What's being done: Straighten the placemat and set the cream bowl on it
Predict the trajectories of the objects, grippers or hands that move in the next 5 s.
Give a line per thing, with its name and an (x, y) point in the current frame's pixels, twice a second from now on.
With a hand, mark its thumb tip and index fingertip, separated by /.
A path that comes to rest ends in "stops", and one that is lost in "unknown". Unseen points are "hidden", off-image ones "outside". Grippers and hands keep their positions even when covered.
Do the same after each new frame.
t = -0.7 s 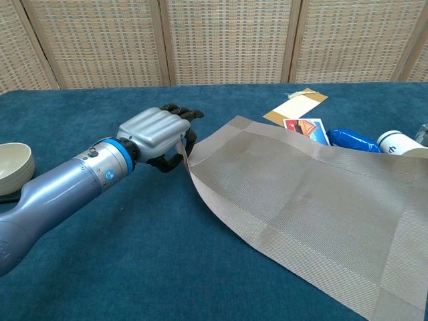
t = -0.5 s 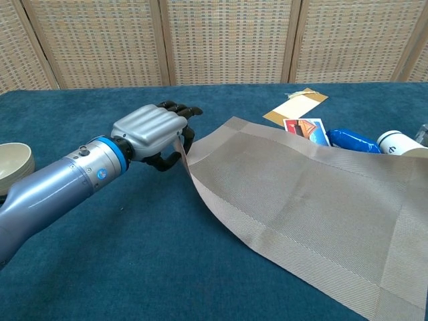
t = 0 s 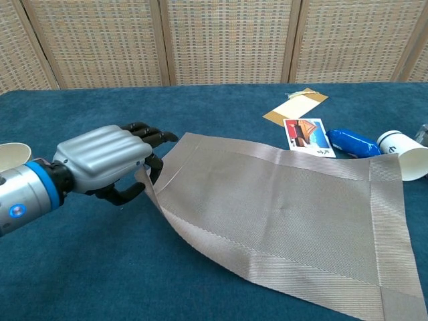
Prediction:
beige woven placemat: (292, 222) (277, 234) (265, 243) (260, 245) stops
cream bowl: (1, 169) (1, 169) (1, 169) (1, 169) (1, 169) (1, 169) (1, 169) (1, 169) (1, 169) (12, 165) (34, 158)
five-fingered robot hand: (142, 186)/(152, 181) (128, 221)/(140, 217) (110, 258)/(138, 238) (76, 284)/(158, 202) (44, 244)/(112, 168) outside outside outside (0, 189)/(2, 175) (0, 185)/(2, 172) (12, 179)/(17, 164)

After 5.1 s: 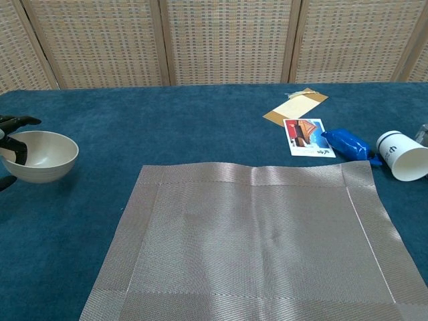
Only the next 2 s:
cream bowl: (39, 156) (127, 144) (210, 177) (211, 214) (211, 214)
five-fingered robot hand: (15, 178)/(21, 162) (98, 168)/(103, 156) (177, 200)/(185, 188) (181, 240)/(215, 187) (110, 211)/(150, 142)

